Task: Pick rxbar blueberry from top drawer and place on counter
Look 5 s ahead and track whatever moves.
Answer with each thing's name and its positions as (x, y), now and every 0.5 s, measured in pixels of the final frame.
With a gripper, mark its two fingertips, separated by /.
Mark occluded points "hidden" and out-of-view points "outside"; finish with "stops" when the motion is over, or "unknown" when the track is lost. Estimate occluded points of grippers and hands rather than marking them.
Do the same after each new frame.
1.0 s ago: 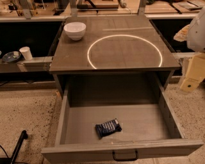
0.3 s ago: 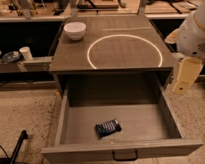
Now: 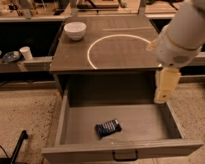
dark blue rxbar blueberry bar: (108, 128) (108, 128) (108, 128) (108, 128) (108, 128) (108, 128) (108, 128) (108, 128) (108, 128) (110, 129) (115, 120)
robot gripper with yellow fingers: (160, 102)/(148, 48) (145, 120)/(127, 69) (136, 123)/(117, 78) (125, 127)/(106, 91) (117, 130)/(102, 104) (117, 133)/(102, 108) (116, 136)/(101, 111) (113, 139)/(99, 115) (112, 140)/(100, 119) (111, 136)/(104, 122) (116, 126)/(110, 114)

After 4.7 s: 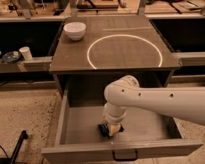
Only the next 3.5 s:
dark blue rxbar blueberry bar: (111, 129) (118, 115) (127, 100) (137, 84) (147, 68) (142, 57) (135, 47) (136, 43)
robot gripper with yellow fingers: (111, 135)/(105, 123) (118, 121)/(112, 110) (127, 106)/(121, 95) (136, 89)/(131, 79) (145, 73)/(141, 63) (140, 61)/(137, 52) (133, 50)/(132, 41) (133, 47)/(132, 38)

